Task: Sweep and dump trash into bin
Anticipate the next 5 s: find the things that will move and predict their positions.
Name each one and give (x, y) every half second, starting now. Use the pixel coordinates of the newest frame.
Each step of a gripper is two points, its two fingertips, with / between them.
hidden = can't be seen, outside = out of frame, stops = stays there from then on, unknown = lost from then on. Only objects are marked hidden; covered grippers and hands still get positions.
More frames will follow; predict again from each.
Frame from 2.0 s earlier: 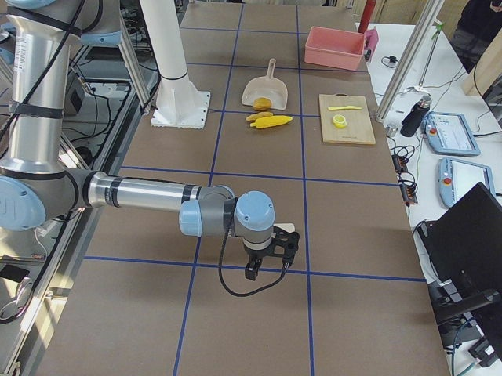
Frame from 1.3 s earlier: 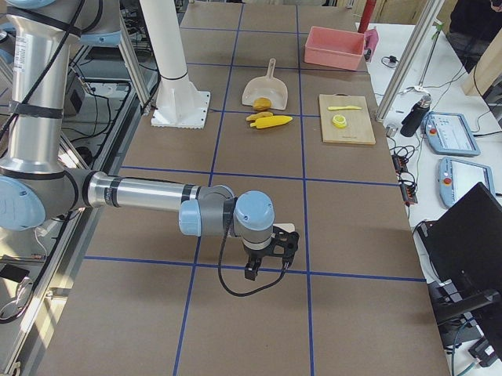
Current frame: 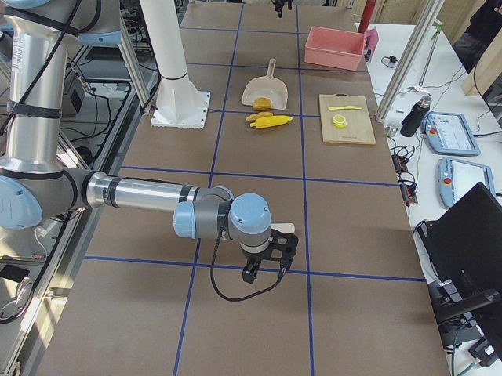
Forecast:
beige hand brush: (261, 230) (261, 230) (261, 230) (261, 230) (261, 230) (261, 230) (261, 230) (265, 224) (282, 200) (303, 170) (297, 153)
robot's left gripper: (288, 13)/(280, 20) (289, 32)/(276, 37) (289, 36)/(274, 41) (280, 50)/(265, 53) (280, 58)/(265, 60) (283, 61)/(267, 62) (281, 67)/(265, 69) (280, 71)/(265, 72) (280, 73)/(265, 74) (277, 73)/(262, 73) (276, 71)/(261, 70)
robot's right gripper: (264, 248)/(254, 275) (269, 233)/(261, 260) (267, 210)/(262, 235) (255, 203)/(252, 225) (240, 212)/(239, 234) (236, 219)/(235, 241) (236, 225)/(235, 238) (239, 222)/(239, 228) (254, 204)/(254, 211) (279, 177)/(280, 183) (278, 148)/(280, 152)

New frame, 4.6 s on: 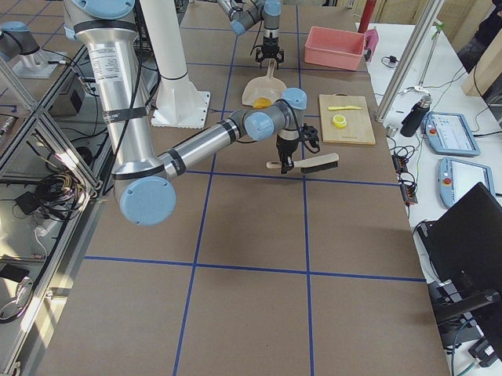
beige hand brush: (307, 164) (294, 150) (281, 136) (268, 128) (256, 126) (255, 122) (257, 116) (257, 110) (257, 104) (258, 101) (258, 98)
yellow toy corn cob: hidden hidden hidden (272, 121) (272, 121) (273, 119) (273, 114) (273, 107) (272, 100) (272, 97) (272, 94)
tan toy ginger root: hidden hidden hidden (259, 116) (259, 116) (259, 114) (259, 109) (259, 103) (259, 96) (260, 93) (260, 90)
orange-brown toy potato: (262, 103) (262, 103) (262, 103) (262, 103) (262, 103) (262, 102) (261, 99) (259, 94) (258, 88) (259, 85) (260, 83)
robot's right gripper: (282, 172)/(283, 177) (275, 144)/(277, 147) (258, 132)/(259, 135) (237, 127)/(237, 131) (232, 125)/(233, 129) (239, 122)/(239, 125) (238, 116)/(237, 120) (238, 108)/(238, 112) (238, 103)/(237, 107) (239, 96)/(238, 100) (239, 91)/(238, 96)

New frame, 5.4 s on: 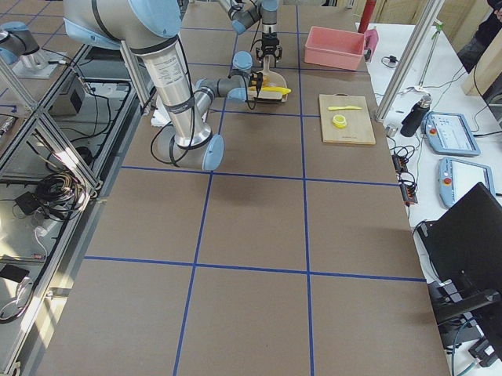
beige hand brush: (258, 96) (259, 98) (261, 100) (262, 102) (274, 108) (283, 113) (289, 117) (299, 115) (288, 108) (278, 101) (271, 96)
beige dustpan: (265, 85) (267, 85) (269, 85) (271, 85) (273, 84) (274, 84) (276, 83) stops
yellow toy corn cob: (272, 91) (282, 96) (292, 101) (301, 106) (302, 107) (302, 107) (302, 107) (302, 106) (296, 100) (289, 93) (286, 89)
tan toy ginger root: (261, 88) (267, 89) (273, 90) (280, 92) (280, 92) hidden hidden hidden hidden (285, 85) (284, 85)
orange-brown toy potato: (260, 81) (264, 82) (267, 83) (270, 84) (271, 84) hidden hidden hidden hidden (271, 83) (270, 82)
robot's right gripper: (240, 92)/(239, 97) (241, 96)/(240, 101) (241, 99)/(240, 103) (241, 98)/(240, 103) (251, 107)/(252, 111) (262, 119)/(263, 122) (272, 125)/(274, 128) (278, 119)/(280, 122) (267, 113)/(269, 116) (257, 107)/(258, 110) (251, 101)/(252, 104)

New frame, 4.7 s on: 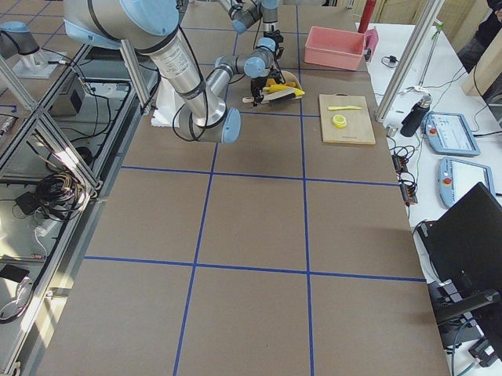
beige hand brush: (273, 97) (270, 94) (268, 94) (265, 96) (262, 99) (259, 98) (259, 95) (268, 105) (279, 126) (289, 148) (297, 182)
beige dustpan: (278, 83) (278, 83) (278, 83) (279, 83) (280, 82) (283, 76) (288, 67) (295, 47) (304, 24) (313, 3) (324, 7)
yellow toy corn cob: (286, 90) (286, 89) (285, 89) (285, 90) (284, 90) (286, 84) (292, 73) (301, 52) (311, 27) (320, 5) (330, 10)
orange-brown toy potato: (271, 83) (269, 81) (267, 81) (265, 82) (265, 82) (267, 77) (272, 67) (282, 47) (295, 23) (307, 1) (316, 6)
robot's left gripper: (272, 70)/(271, 70) (272, 70)/(271, 70) (271, 71)/(271, 71) (271, 71)/(271, 71) (272, 70)/(271, 70) (272, 68)/(272, 68) (276, 60)/(276, 60) (286, 25)/(285, 25) (290, 1)/(290, 1) outside outside
robot's right gripper: (253, 104)/(255, 107) (250, 99)/(251, 103) (247, 100)/(249, 103) (244, 101)/(245, 104) (241, 105)/(242, 108) (236, 107)/(237, 110) (236, 102)/(237, 106) (239, 105)/(240, 109) (249, 128)/(251, 133) (263, 161)/(265, 166) (270, 195)/(271, 201)

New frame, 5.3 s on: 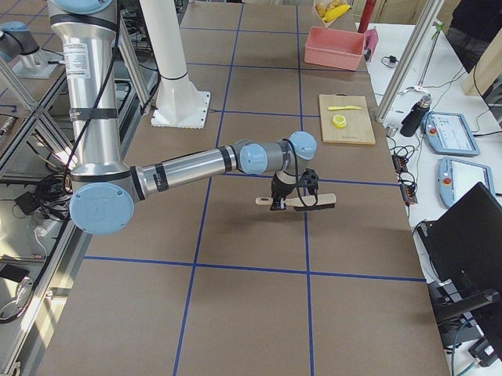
beige hand brush: (301, 202) (294, 205) (287, 207) (278, 206) (272, 204) (269, 201) stops
beige dustpan: (331, 9) (332, 9) (333, 8) (328, 21) (309, 44) (272, 77) (267, 84) (267, 88) stops
yellow toy corn cob: (336, 13) (346, 33) (355, 52) stops
tan toy ginger root: (333, 5) (335, 28) (338, 49) stops
robot's left gripper: outside outside outside outside (297, 42)/(297, 42) (274, 63)/(274, 63) (271, 68)/(269, 68) (284, 60)/(267, 60) (293, 40)/(278, 44) (283, 17)/(278, 24) (270, 12)/(271, 18)
robot's right gripper: (272, 206)/(272, 212) (266, 209)/(266, 216) (258, 204)/(258, 210) (249, 202)/(249, 208) (243, 198)/(243, 203) (242, 194)/(241, 206) (245, 187)/(244, 207) (279, 183)/(279, 203) (303, 210)/(305, 234) (304, 231)/(305, 257) (302, 228)/(302, 254)

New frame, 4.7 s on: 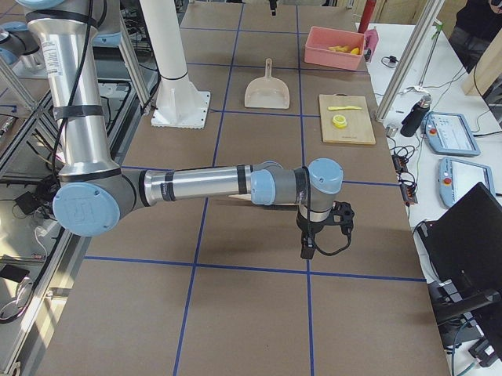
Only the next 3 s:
robot's left gripper: (275, 13)/(274, 20) (272, 10)/(275, 15) (277, 10)/(280, 16) (280, 7)/(280, 14) stops

